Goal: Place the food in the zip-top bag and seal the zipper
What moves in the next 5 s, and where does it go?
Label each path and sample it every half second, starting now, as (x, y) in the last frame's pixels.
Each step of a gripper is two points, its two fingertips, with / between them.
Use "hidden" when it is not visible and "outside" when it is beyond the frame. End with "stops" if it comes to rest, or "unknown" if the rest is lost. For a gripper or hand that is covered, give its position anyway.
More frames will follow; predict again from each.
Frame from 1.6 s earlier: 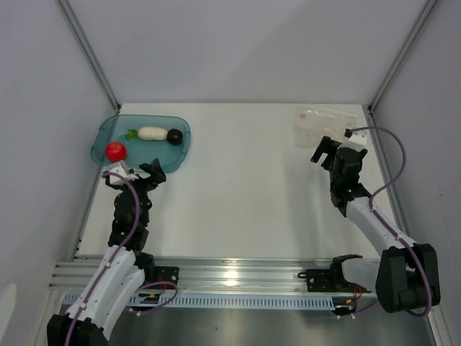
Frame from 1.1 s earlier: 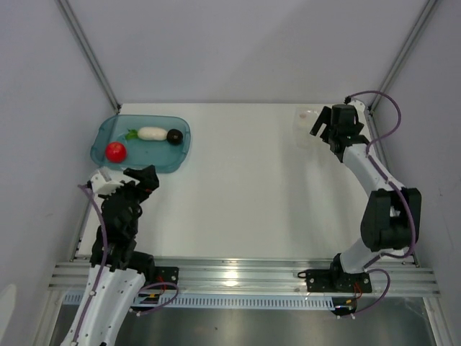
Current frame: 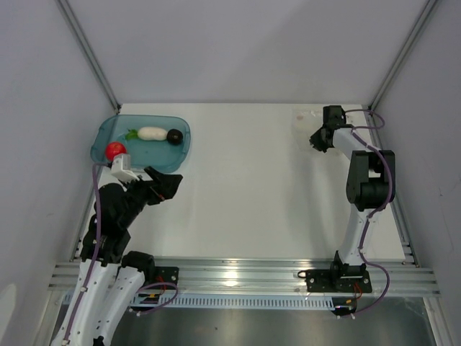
clear zip-top bag: (322, 130) (285, 158) (248, 198) (245, 205) (245, 205) (245, 205) (247, 206) (257, 206) (250, 213) (252, 209) (259, 196)
robot's left gripper: (162, 180)/(180, 175) (165, 182)/(183, 178) (167, 183)/(184, 180) (167, 184)/(184, 180) (151, 188)/(169, 177) (149, 192)/(167, 180) (149, 192)/(167, 180) (157, 193)/(175, 183) (188, 202)/(201, 198) (204, 208)/(217, 206) (176, 163)/(196, 155)
robot's right gripper: (312, 145)/(314, 146) (292, 159)/(292, 159) (262, 218)/(262, 218) (287, 193)/(306, 192) (223, 193)/(242, 189) (213, 203)/(227, 201) (218, 209)/(223, 209) (226, 212)/(226, 212) (231, 221)/(231, 221) (232, 218)/(232, 218) (240, 198)/(240, 198)

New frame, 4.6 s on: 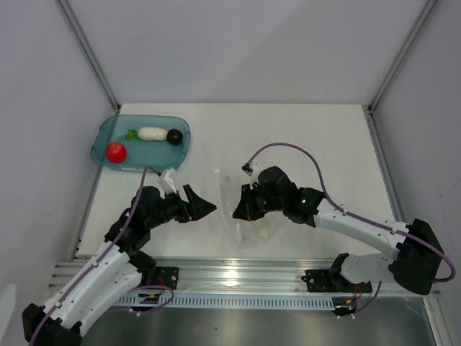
clear zip-top bag: (252, 208) (259, 195) (262, 187) (273, 183) (275, 182) (278, 181) (279, 181) (279, 182) (281, 185) stops
dark purple round fruit: (175, 136) (175, 136) (175, 136) (175, 136) (175, 136) (175, 136) (175, 136) (175, 136) (175, 137) (173, 138) (190, 137)
robot's left gripper: (201, 207)/(215, 205) (171, 160)/(192, 151) (165, 155)/(182, 138) (167, 147)/(180, 130) (161, 147)/(170, 129) (165, 147)/(172, 129) (168, 145)/(173, 128) (171, 146)/(175, 130) (175, 143)/(178, 130) (172, 147)/(176, 134) (178, 137)/(184, 124)
robot's right gripper: (234, 215)/(234, 215) (241, 195)/(241, 195) (251, 188)/(251, 188) (255, 179)/(255, 179) (256, 177)/(256, 177) (259, 180)/(259, 180) (262, 182)/(262, 182) (263, 185)/(263, 185) (264, 187)/(264, 187) (266, 186)/(266, 186) (268, 188)/(268, 188)

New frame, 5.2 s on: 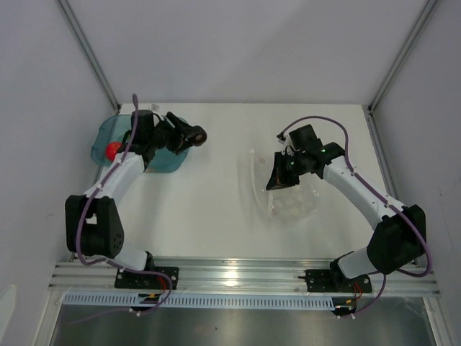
clear zip-top bag: (283, 187) (278, 182) (275, 181) (272, 178) (268, 183) (266, 183) (264, 182) (261, 179) stops
dark purple round fruit: (198, 136) (233, 156) (244, 170) (248, 178) (245, 176) (253, 186) (266, 195) (274, 198) stops
robot's left gripper: (193, 142)/(200, 131) (227, 159)/(235, 154) (242, 175)/(250, 170) (244, 182)/(253, 176) (241, 178)/(252, 172) (239, 178)/(251, 172) (234, 176)/(252, 169) (207, 159)/(227, 151) (167, 170)/(186, 155) (142, 166)/(159, 149) (119, 154)/(136, 136)
robot's right gripper: (268, 188)/(268, 188) (264, 182)/(264, 182) (260, 181)/(260, 181) (256, 175)/(256, 175) (253, 176)/(253, 176) (251, 177)/(251, 177) (252, 177)/(252, 177) (253, 176)/(253, 176) (256, 175)/(256, 175) (259, 178)/(259, 178) (258, 181)/(258, 181)

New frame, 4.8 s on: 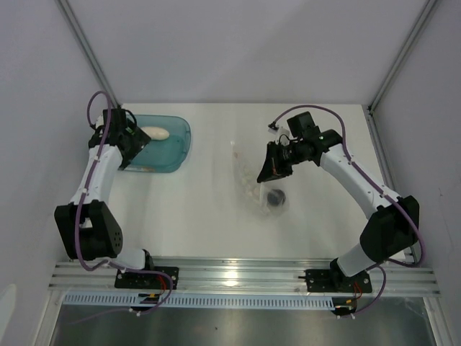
clear zip-top bag: (259, 180) (260, 180) (265, 180) (272, 178) (275, 177) (278, 176) (280, 176) stops
dark purple round fruit: (276, 197) (277, 196) (284, 193) (294, 189) (296, 188) (299, 187) (301, 187) (303, 188) stops
robot's left gripper: (130, 161)/(146, 143) (115, 153)/(130, 136) (114, 155)/(126, 137) (114, 163)/(121, 144) (115, 164)/(120, 145) (115, 167)/(119, 149) (113, 167)/(117, 149) (111, 168)/(115, 150) (112, 164)/(115, 149) (112, 162)/(117, 147) (116, 156)/(123, 139)
robot's right gripper: (258, 181)/(258, 181) (260, 181)/(260, 181) (264, 180)/(264, 180) (270, 177)/(270, 177) (272, 176)/(272, 176) stops

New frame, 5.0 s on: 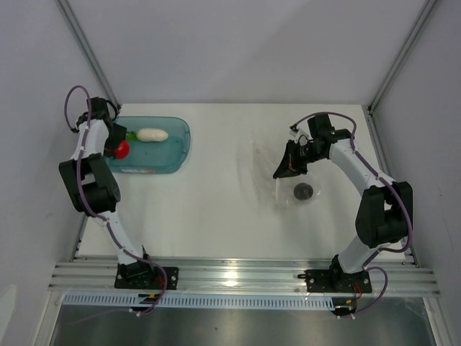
clear zip-top bag: (282, 177) (281, 175) (281, 173) (279, 171) (275, 169) (271, 168) (268, 169) stops
dark purple round fruit: (303, 191) (302, 192) (298, 192) (291, 192) (284, 191) (281, 190) (277, 190) (278, 191) (280, 193) stops
red tomato: (119, 149) (147, 130) (203, 122) (237, 142) (256, 158) (252, 161) (251, 166) (257, 175) (266, 177) (270, 179) (269, 180)
robot's left gripper: (116, 157)/(123, 140) (137, 137)/(146, 121) (205, 130)/(215, 120) (248, 150)/(256, 143) (252, 164)/(262, 156) (245, 165)/(260, 159) (243, 169)/(259, 165) (239, 163)/(260, 159) (218, 155)/(238, 147) (181, 163)/(202, 150) (163, 154)/(180, 137)
robot's right gripper: (274, 176)/(274, 176) (274, 174)/(274, 174) (271, 172)/(271, 172) (267, 169)/(267, 169) (266, 163)/(266, 163) stops

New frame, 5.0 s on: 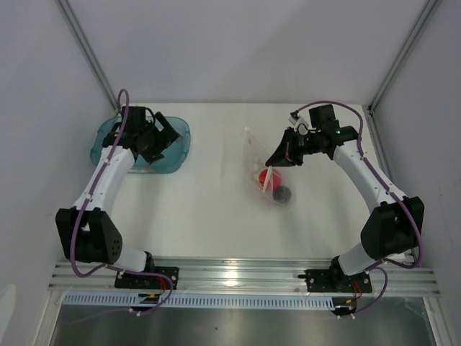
clear zip-top bag: (268, 169) (259, 171) (259, 171) (260, 170) (260, 169) (260, 169) (260, 169) (259, 169) (262, 166) (258, 167) (256, 170)
dark purple round fruit: (282, 194) (263, 201) (263, 201) (263, 199) (263, 199) (263, 199) (263, 199) (262, 198) stops
red tomato: (270, 180) (256, 183) (256, 182) (257, 181) (257, 181) (256, 180) (256, 180) (256, 180) (259, 177) (257, 175) (255, 177)
white radish with green leaves: hidden (150, 135) (150, 135) (150, 135) (150, 135) (150, 134) (150, 133) (150, 133) (154, 123) (200, 133) (236, 127)
robot's left gripper: (164, 155)/(181, 138) (153, 156)/(161, 135) (152, 147)/(153, 125) (153, 146)/(153, 124) (149, 142)/(149, 123) (149, 141)/(149, 126) (150, 138)/(150, 128) (149, 139)/(150, 129) (153, 129)/(155, 118) (197, 139)/(204, 131) (230, 128)/(235, 124)
robot's right gripper: (266, 164)/(266, 164) (268, 160)/(268, 160) (271, 162)/(271, 162) (276, 161)/(276, 161) (277, 162)/(277, 162) (277, 162)/(277, 162) (276, 162)/(276, 162) (276, 161)/(276, 161) (276, 156)/(276, 156) (272, 159)/(272, 159) (261, 162)/(261, 162)

